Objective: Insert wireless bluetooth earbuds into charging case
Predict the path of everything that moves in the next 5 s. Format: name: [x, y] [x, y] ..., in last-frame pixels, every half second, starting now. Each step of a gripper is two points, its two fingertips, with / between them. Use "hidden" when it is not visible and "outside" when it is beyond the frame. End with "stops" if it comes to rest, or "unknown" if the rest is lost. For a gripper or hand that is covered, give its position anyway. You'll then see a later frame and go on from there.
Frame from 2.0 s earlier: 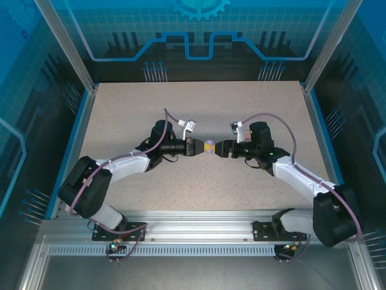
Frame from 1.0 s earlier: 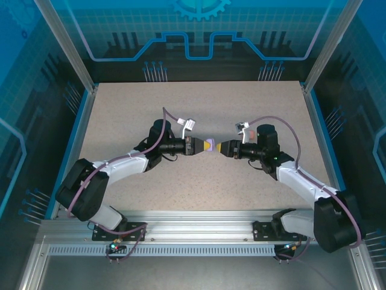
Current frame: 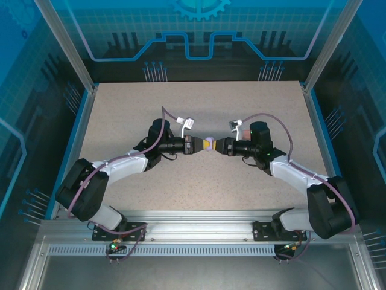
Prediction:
purple earbud charging case: [209, 144] [209, 144] [210, 144] [209, 142] [211, 142] [214, 141] [217, 135] [219, 130] [223, 131] [221, 131] [212, 131]
robot's left gripper: [208, 142]/[209, 142] [207, 141]/[209, 142] [208, 141]/[209, 141] [207, 139]/[208, 140] [205, 139]/[209, 139] [197, 136]/[208, 138] [179, 126]/[196, 129] [173, 112]/[192, 119] [186, 121]/[201, 131] [196, 132]/[207, 141] [199, 129]/[207, 136]
robot's right gripper: [213, 142]/[217, 143] [213, 142]/[216, 143] [213, 144]/[216, 144] [212, 141]/[214, 141] [213, 141]/[213, 141] [219, 142]/[220, 142] [223, 135]/[223, 135] [226, 130]/[226, 130] [231, 130]/[231, 130] [230, 129]/[230, 129] [220, 129]/[221, 129]

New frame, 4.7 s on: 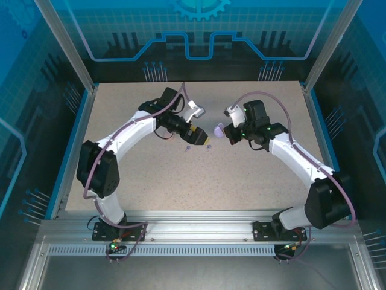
purple earbud charging case: [220, 130] [207, 131] [205, 129] [204, 127] [204, 127] [203, 127] [203, 127] [196, 124] [187, 117] [174, 107] [166, 100]
robot's left gripper: [197, 132]/[207, 141] [198, 128]/[205, 134] [198, 129]/[203, 133] [200, 131]/[203, 134] [200, 132]/[203, 134] [201, 131]/[203, 133] [201, 131]/[202, 132] [195, 130]/[196, 130] [187, 121]/[189, 122] [173, 108]/[176, 109] [165, 101]/[168, 102]
robot's right gripper: [227, 128]/[227, 128] [215, 129]/[215, 129] [212, 125]/[212, 125] [210, 125]/[210, 125] [209, 125]/[209, 125] [209, 125]/[209, 125] [209, 124]/[209, 124] [213, 119]/[222, 115] [218, 123]/[228, 122] [218, 126]/[228, 126] [200, 132]/[211, 133]

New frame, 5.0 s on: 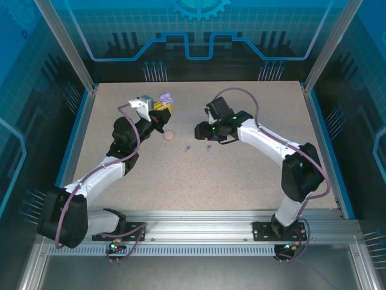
purple earbud charging case: [166, 100] [157, 98] [154, 98] stops
robot's left gripper: [164, 101]/[168, 102] [155, 100]/[158, 100] [152, 99]/[155, 99] stops
robot's right gripper: [199, 132]/[210, 134] [187, 140]/[198, 144] [185, 141]/[194, 145] [186, 143]/[192, 146] stops

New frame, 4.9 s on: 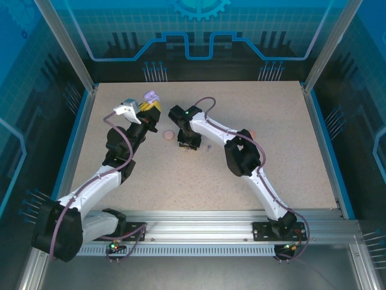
purple earbud charging case: [151, 98] [151, 98] [152, 98] [156, 101] [171, 111] [188, 120] [197, 118] stops
purple wireless earbud: [188, 148] [187, 149] [188, 149] hidden hidden hidden [204, 111] [200, 114] [199, 116] stops
robot's left gripper: [150, 100]/[154, 100] [150, 100]/[154, 100] [151, 100]/[154, 100] [155, 102]/[158, 103] [169, 111]/[173, 113] [187, 121]/[190, 124] [195, 117]/[198, 120] [197, 116]/[200, 120] stops
robot's right gripper: [187, 145]/[193, 147] [187, 146]/[192, 148] [189, 146]/[192, 147] [193, 133]/[195, 133] [199, 106]/[203, 106] [210, 98]/[214, 97] [209, 106]/[213, 103] [202, 111]/[206, 108] [203, 113]/[207, 110] stops

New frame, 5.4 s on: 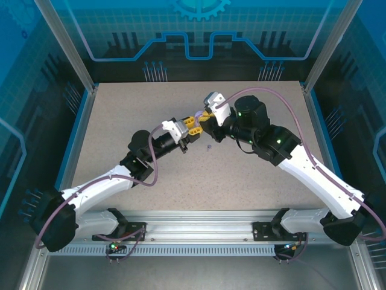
purple earbud charging case: [200, 118] [200, 116] [198, 115] [188, 114] [178, 114] [173, 114] [175, 115] stops
purple wireless earbud: [198, 118] [197, 117] [195, 116] [186, 115] [176, 115] [171, 115] [172, 117] stops
robot's left gripper: [199, 118]/[201, 122] [199, 116]/[202, 120] [198, 113]/[201, 117] [190, 113]/[194, 115] [175, 113]/[178, 115] [171, 114]/[174, 116] [174, 116]/[177, 118] stops
robot's right gripper: [202, 115]/[205, 112] [196, 112]/[206, 103] [206, 98]/[220, 93] [225, 101]/[240, 103] [220, 122]/[234, 125] [210, 135]/[222, 138] [206, 140]/[216, 144] [206, 142]/[215, 146] [207, 144]/[215, 147] stops

